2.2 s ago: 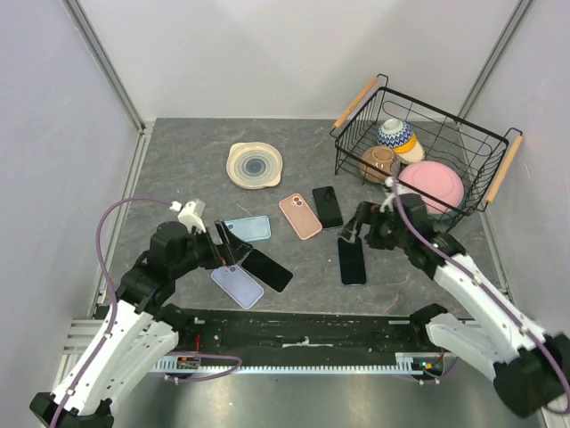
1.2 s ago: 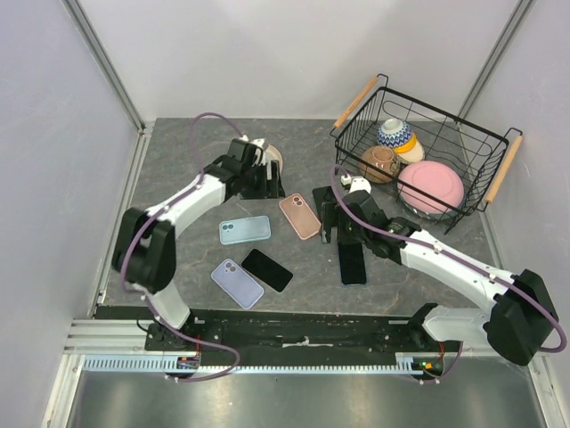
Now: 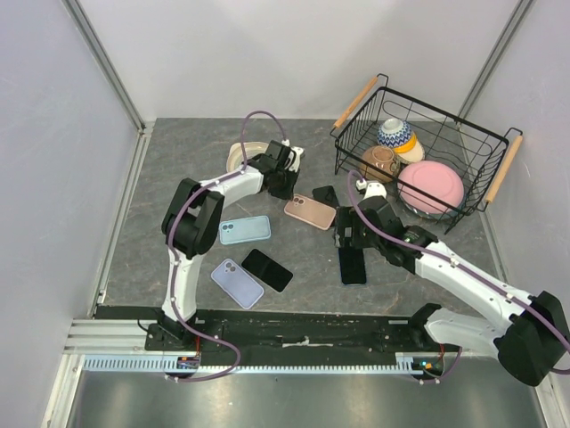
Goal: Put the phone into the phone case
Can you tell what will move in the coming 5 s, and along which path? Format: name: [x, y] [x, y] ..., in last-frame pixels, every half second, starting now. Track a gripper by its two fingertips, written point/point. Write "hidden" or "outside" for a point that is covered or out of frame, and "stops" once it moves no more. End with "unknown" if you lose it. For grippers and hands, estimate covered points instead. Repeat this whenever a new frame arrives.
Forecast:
pink phone case: [310, 211] [297, 232] [289, 243] stops
light blue phone case: [245, 230] [239, 232] [232, 235] [232, 235] [232, 235] hidden [232, 235] stops
robot's left gripper: [292, 199]/[292, 199] [271, 227]/[271, 227] [256, 230]/[271, 230] [295, 210]/[308, 212] [341, 217]/[352, 222] [344, 228]/[356, 234] [337, 241]/[346, 246] [323, 254]/[332, 258] [323, 242]/[334, 245] [328, 246]/[339, 247] [332, 249]/[341, 249]
robot's right gripper: [334, 234]/[363, 232] [335, 234]/[364, 232] [338, 239]/[366, 237] [351, 256]/[377, 261] [349, 274]/[372, 285] [342, 277]/[360, 291] [343, 270]/[363, 284] [350, 260]/[374, 271] [356, 268]/[380, 279] [350, 268]/[372, 280] [346, 264]/[366, 276]

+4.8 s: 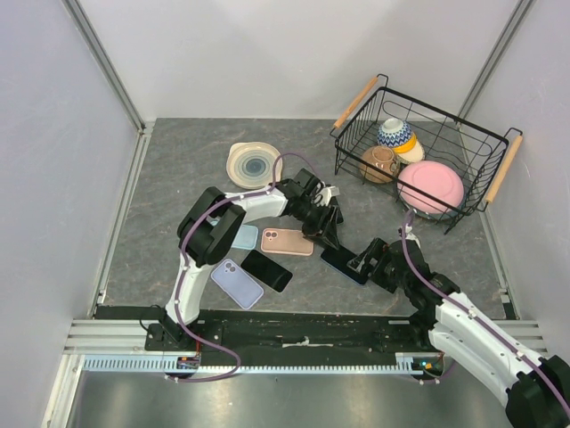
black phone with blue edge: [346, 263] [345, 260] [341, 249] [280, 217] [267, 229] [271, 234] [275, 236] [281, 236] [307, 222] stops
robot's left gripper: [329, 248]/[339, 249] [339, 253]/[341, 253] [338, 240]/[339, 240] [276, 212]/[277, 212] [256, 225]/[257, 225] [261, 230]/[261, 230] [260, 236]/[261, 236] [253, 226]/[264, 226] [245, 222]/[259, 218] [260, 231]/[270, 228] [265, 239]/[267, 239]
robot's right gripper: [348, 265]/[368, 277] [346, 264]/[365, 276] [345, 253]/[367, 264] [330, 233]/[351, 237] [293, 240]/[305, 236] [283, 238]/[286, 236] [288, 244]/[288, 244] [292, 239]/[292, 239] [311, 226]/[311, 226] stops

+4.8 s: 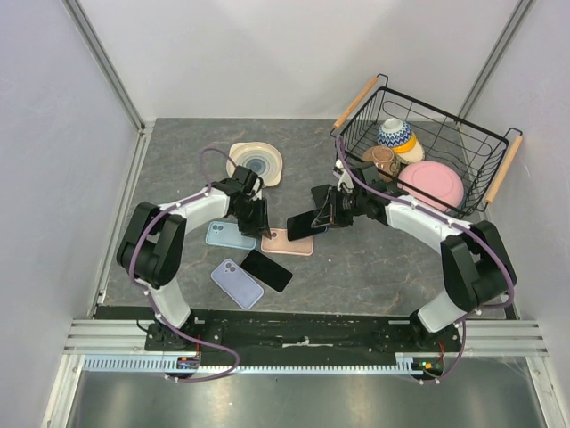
pink phone case: [288, 242] [290, 243] [296, 244] stops
black phone with blue edge: [311, 223] [312, 221] [314, 224] [312, 227] [304, 232] [301, 238] [296, 240] stops
robot's left gripper: [262, 237]/[270, 236] [267, 239]/[267, 239] [272, 240]/[278, 240] [264, 232]/[276, 230] [265, 239]/[276, 235] [269, 243]/[279, 240] [273, 244]/[282, 240] [271, 243]/[282, 241] [273, 242]/[283, 242] [296, 234]/[297, 234] [295, 243]/[295, 243]
robot's right gripper: [315, 226]/[315, 226] [317, 223]/[317, 223] [322, 228]/[322, 228] [319, 227]/[319, 227] [309, 235]/[309, 235] [309, 241]/[309, 241] [305, 242]/[305, 242] [305, 244]/[305, 244] [305, 245]/[306, 246] [303, 246]/[308, 248] [297, 245]/[310, 248]

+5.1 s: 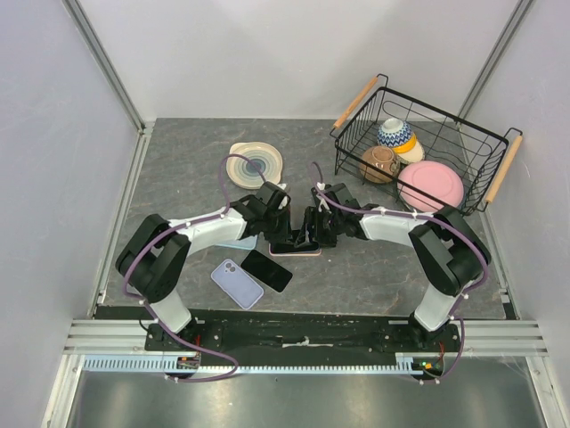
robot's left gripper: [295, 242]/[295, 242] [298, 238]/[298, 238] [300, 239]/[300, 239] [299, 241]/[299, 241] [300, 241]/[300, 241] [301, 242]/[301, 242] [302, 242]/[302, 242] [299, 250]/[299, 250] [297, 244]/[301, 244] [305, 246]/[305, 246] [311, 241]/[311, 241]
robot's right gripper: [297, 246]/[310, 248] [300, 251]/[319, 249] [302, 251]/[322, 247] [316, 239]/[333, 240] [316, 253]/[321, 253] [317, 253]/[321, 254] [317, 255]/[321, 255] [317, 254]/[321, 254] [317, 245]/[322, 246] [317, 242]/[322, 243] [314, 222]/[322, 224]

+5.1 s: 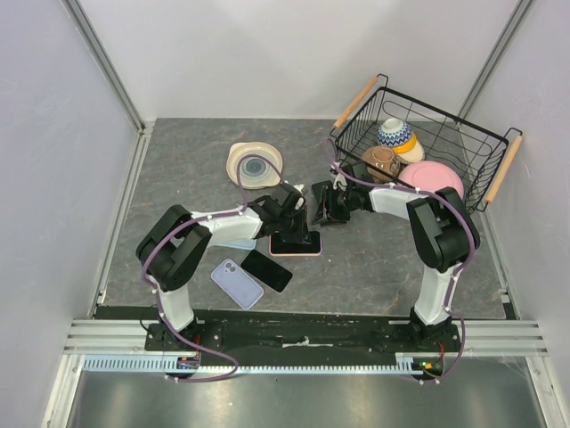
robot's left gripper: [311, 241]/[311, 241] [310, 241]/[310, 241] [311, 240]/[311, 240] [310, 239]/[310, 239] [306, 240]/[306, 240] [284, 236]/[291, 235] [274, 246]/[279, 245] [280, 244]/[283, 243] [271, 246]/[278, 244] [264, 247]/[271, 246] [270, 245]/[277, 244]
robot's right gripper: [314, 222]/[322, 224] [316, 232]/[324, 233] [319, 233]/[323, 234] [318, 235]/[321, 235] [315, 234]/[321, 233] [312, 241]/[329, 240] [316, 251]/[326, 252] stops

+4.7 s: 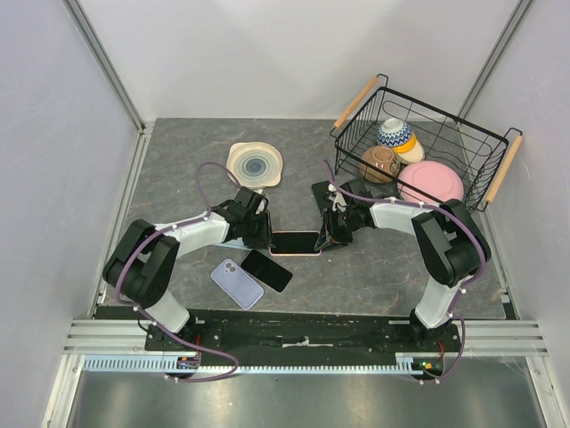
pink phone case: [296, 243] [298, 243] [309, 241] [319, 238] [334, 240] [346, 241] stops
black phone with blue edge: [296, 243] [298, 242] [309, 240] [319, 238] [334, 240] [346, 241] stops
robot's left gripper: [267, 246]/[275, 245] [271, 245]/[278, 244] [272, 244]/[279, 243] [294, 236]/[301, 236] [317, 237]/[325, 238] [284, 236]/[294, 237] [266, 242]/[279, 242] [254, 247]/[266, 245] [221, 237]/[234, 233] [204, 237]/[216, 234] [210, 233]/[210, 233]
robot's right gripper: [316, 249]/[322, 250] [318, 250]/[321, 251] [319, 250]/[322, 249] [316, 229]/[336, 227] [316, 143]/[345, 141] [297, 154]/[320, 160] [315, 171]/[335, 170] [321, 232]/[345, 228] [322, 241]/[347, 236] [321, 242]/[346, 237] [326, 229]/[350, 227]

